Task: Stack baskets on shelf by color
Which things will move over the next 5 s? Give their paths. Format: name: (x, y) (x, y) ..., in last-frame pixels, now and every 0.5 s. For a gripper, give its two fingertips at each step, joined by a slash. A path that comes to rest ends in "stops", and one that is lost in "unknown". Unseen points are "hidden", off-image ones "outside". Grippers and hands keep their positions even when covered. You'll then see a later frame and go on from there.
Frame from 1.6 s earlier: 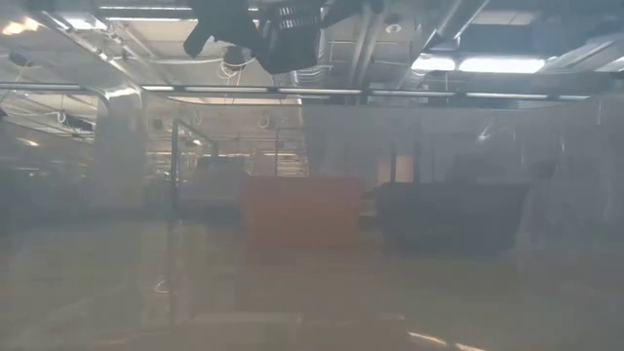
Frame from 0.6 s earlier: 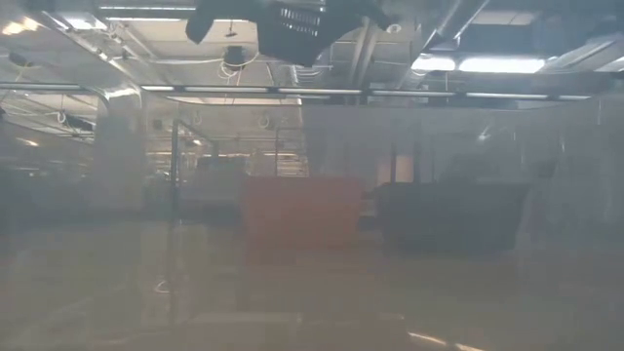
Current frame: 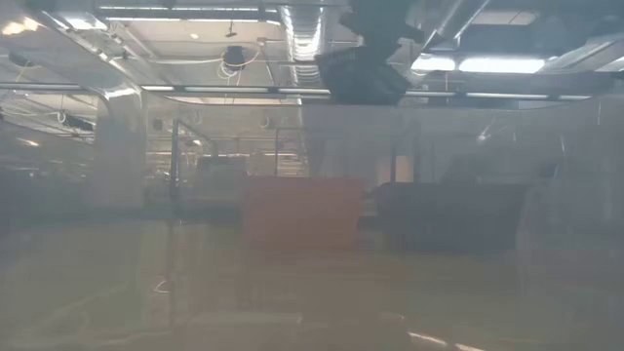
black slotted basket: (361, 78) (350, 102) (339, 127) (325, 137) (315, 157) (323, 175) (323, 181) (320, 183) (320, 183) (328, 183) (338, 184)
robot's left gripper: outside outside outside outside outside outside outside outside outside stops
robot's right gripper: (363, 74)/(363, 74) (343, 92)/(343, 92) (336, 135)/(337, 135) (319, 131)/(319, 132) (318, 172)/(318, 172) (332, 179)/(332, 179) (327, 177)/(335, 181) (326, 154)/(330, 156) (318, 147)/(318, 147) (357, 172)/(357, 172) (372, 172)/(372, 172)

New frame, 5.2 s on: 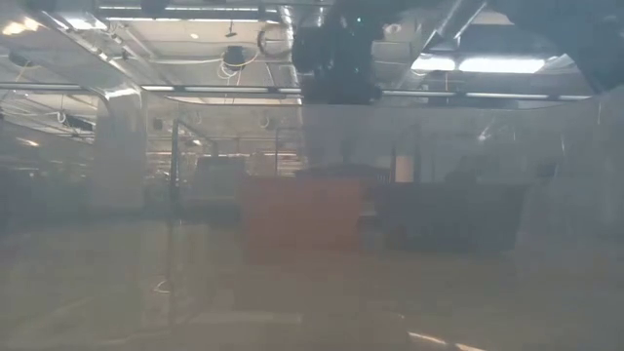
black slotted basket: (341, 184) (341, 184) (348, 185) (354, 186) (357, 186) (357, 186) (354, 186) stops
robot's left gripper: (225, 3)/(225, 3) (225, 3)/(225, 3) (226, 6)/(226, 6) (236, 19)/(236, 19) stops
robot's right gripper: (340, 154)/(340, 154) (314, 152)/(314, 152) (338, 180)/(338, 180) (354, 184)/(354, 184) (356, 178)/(356, 178) (358, 172)/(358, 172) (344, 169)/(344, 169) (317, 161)/(317, 161) (310, 152)/(310, 152) (301, 145)/(301, 145) (303, 157)/(303, 157)

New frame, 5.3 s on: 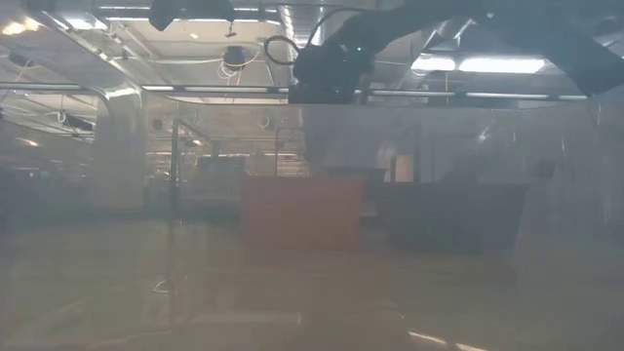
robot's left gripper: (235, 19)/(235, 19) (235, 19)/(235, 19) (232, 23)/(232, 23) (211, 42)/(211, 42) (211, 43)/(211, 43) (222, 64)/(222, 64) (241, 136)/(241, 136) (251, 174)/(251, 174) (261, 174)/(261, 173) (341, 125)/(346, 119) (314, 133)/(328, 112)
robot's right gripper: (302, 160)/(302, 160) (316, 174)/(316, 174) (318, 165)/(318, 165) (347, 104)/(347, 104) outside (534, 36)/(534, 36) (532, 25)/(532, 25) (534, 16)/(533, 19) (536, 16)/(534, 19) (536, 13)/(534, 16) outside/(543, 4)

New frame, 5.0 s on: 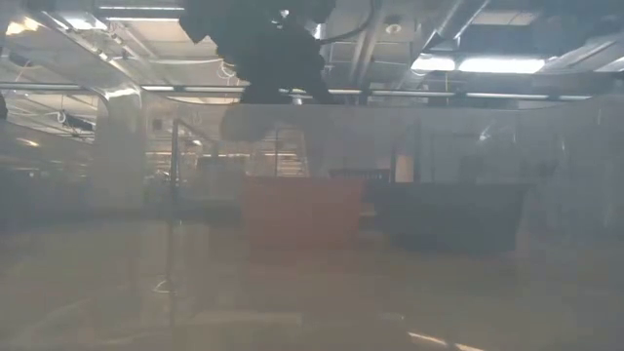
red basket: (302, 213) (293, 212) (284, 212) (283, 159) (289, 70) hidden hidden hidden hidden hidden hidden
robot's left gripper: (314, 133)/(328, 112) (225, 156)/(249, 148) (238, 205)/(261, 202) (298, 129)/(298, 129) (289, 40)/(289, 40) outside outside stops
robot's right gripper: outside/(543, 4) (545, 0)/(542, 4) outside/(540, 3) outside/(539, 2) (509, 5)/(508, 6) (389, 54)/(389, 54) (346, 142)/(346, 142) (352, 165)/(352, 165) (368, 170)/(368, 170) (355, 166)/(355, 166) (362, 171)/(362, 171)

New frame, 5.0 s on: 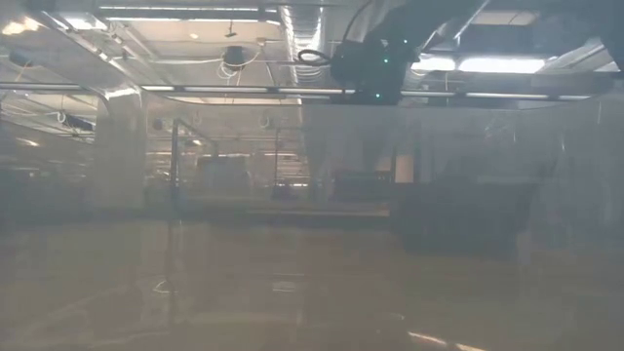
black slotted basket: (363, 185) (363, 185) (363, 185) (365, 181) (367, 175) (360, 179) (353, 183) (351, 183) (348, 183) (346, 182) (340, 182)
metal-framed shelf: (294, 180) (294, 180) (294, 180) (294, 180) (291, 179) (286, 179) (278, 179) (271, 178) (266, 177) (260, 177) (255, 176)
robot's right gripper: (362, 171)/(362, 171) (370, 182)/(370, 182) (378, 181)/(378, 181) (382, 171)/(382, 171) (376, 160)/(377, 160) (367, 172)/(371, 172) (366, 178)/(366, 178) (363, 177)/(363, 178) (362, 176)/(361, 177) (364, 180)/(361, 180) (341, 175)/(345, 175)

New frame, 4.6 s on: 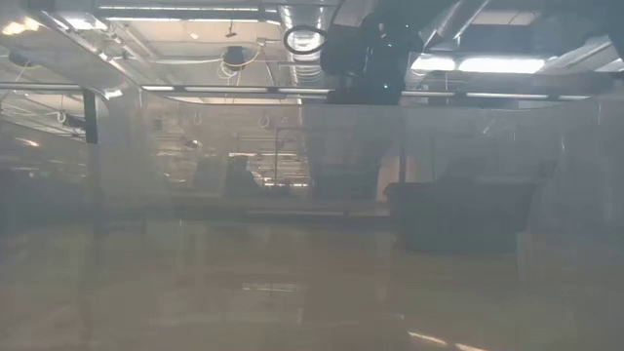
black slotted basket: (345, 182) (339, 181) (332, 180) (331, 180) (331, 180) (328, 180) (313, 179) stops
red basket: hidden hidden hidden hidden hidden hidden hidden hidden hidden (255, 72) (268, 114)
metal-framed shelf: (259, 176) (253, 176) (248, 175) (248, 175) (248, 175) (245, 175) (230, 175) stops
robot's left gripper: outside outside outside outside outside outside outside outside outside (243, 46)/(243, 46) (235, 100)/(235, 100)
robot's right gripper: (365, 181)/(363, 180) (333, 171)/(341, 173) (309, 156)/(321, 164) (312, 161)/(326, 165) (305, 155)/(324, 163) (301, 151)/(319, 160) (284, 126)/(301, 136) (310, 104)/(322, 112) (422, 82)/(423, 82) (438, 60)/(438, 60) (448, 65)/(448, 65)

